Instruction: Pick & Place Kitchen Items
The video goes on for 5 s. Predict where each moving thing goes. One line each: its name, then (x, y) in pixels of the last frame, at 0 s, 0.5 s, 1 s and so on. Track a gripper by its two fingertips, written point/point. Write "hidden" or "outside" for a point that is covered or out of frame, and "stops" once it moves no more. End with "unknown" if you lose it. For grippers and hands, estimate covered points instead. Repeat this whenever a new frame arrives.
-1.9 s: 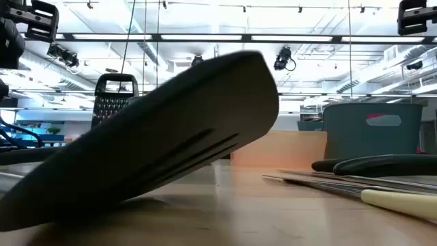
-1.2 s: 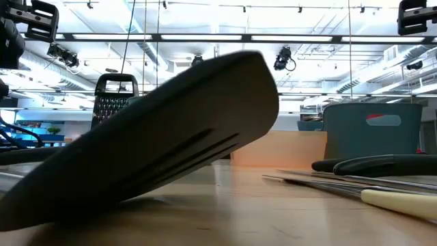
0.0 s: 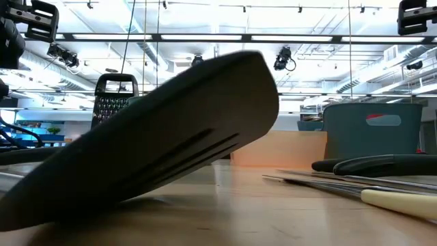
robot's left gripper: outside outside outside outside outside outside outside outside outside (116, 40)/(115, 40) (104, 69)/(100, 65)
robot's right gripper: outside outside outside outside outside outside (368, 28)/(363, 31) (372, 8)/(367, 12) (365, 15)/(361, 18) (348, 39)/(347, 39) (350, 37)/(348, 39)

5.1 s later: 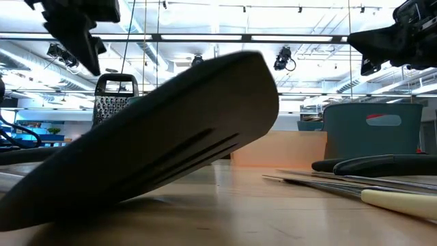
black-handled slotted turner: (85, 156) (85, 156) (85, 156) (85, 156) (95, 123) (107, 83) (119, 42) (92, 24) (89, 17) (98, 7) hidden
robot's left gripper: (96, 76)/(90, 70) (75, 107)/(52, 98) (65, 145)/(35, 143) (63, 159)/(37, 160) (59, 170)/(34, 174) (45, 162)/(28, 162) (79, 75)/(66, 69) (98, 16)/(89, 8) (102, 41)/(95, 34) (111, 6)/(108, 1) outside

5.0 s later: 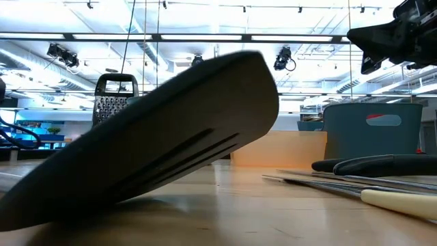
black-handled slotted turner: hidden (188, 10) (183, 34) (179, 59) (175, 83) hidden hidden hidden hidden hidden hidden
robot's left gripper: outside (169, 17)/(168, 23) (167, 42)/(163, 47) (169, 65)/(163, 67) (170, 81)/(162, 83) (171, 98)/(163, 101) (167, 110)/(159, 113) (168, 123)/(160, 126) (175, 104)/(161, 108) (168, 29)/(163, 33) outside

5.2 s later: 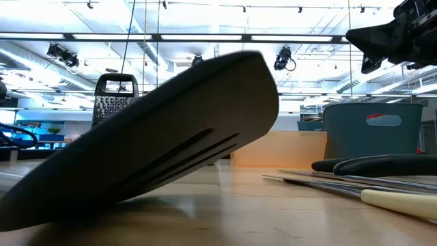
robot's left gripper: outside (134, 6)/(134, 6) (119, 31)/(119, 31) (122, 41)/(122, 41) (122, 44)/(121, 44) stops
robot's right gripper: (348, 34)/(346, 35) (348, 34)/(346, 35) (348, 34)/(346, 36) (343, 33)/(342, 33) outside outside outside outside outside outside outside

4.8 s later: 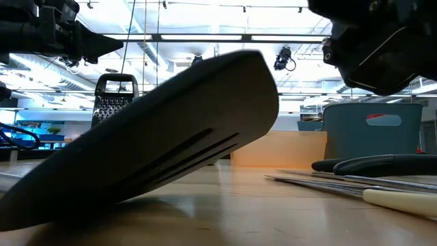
cream-handled utensil: (390, 199) (379, 183) (341, 131) hidden hidden hidden hidden hidden hidden (340, 5) (323, 4)
robot's left gripper: (123, 46)/(122, 45) (123, 46)/(122, 45) (123, 46)/(122, 46) (123, 46)/(122, 46) (122, 47)/(122, 47) (123, 33)/(122, 33) (124, 32)/(124, 32) (124, 34)/(124, 34) stops
robot's right gripper: outside outside (350, 131)/(368, 142) outside outside outside outside outside (342, 13)/(340, 18) (332, 12)/(333, 16) (317, 19)/(321, 20)

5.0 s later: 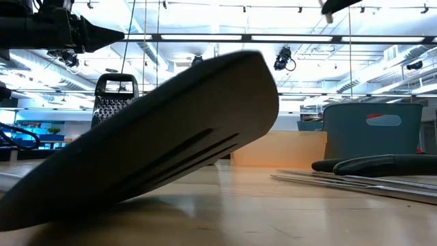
cream-handled utensil: (323, 4) (288, 54) (277, 90) (279, 114) (281, 127) hidden hidden hidden hidden hidden hidden
robot's right gripper: (317, 19)/(321, 20) (295, 66)/(298, 65) (284, 96)/(288, 97) (287, 114)/(291, 115) (282, 135)/(287, 136) (291, 160)/(297, 160) (290, 163)/(298, 164) (265, 92)/(272, 95) outside outside (322, 32)/(322, 32)

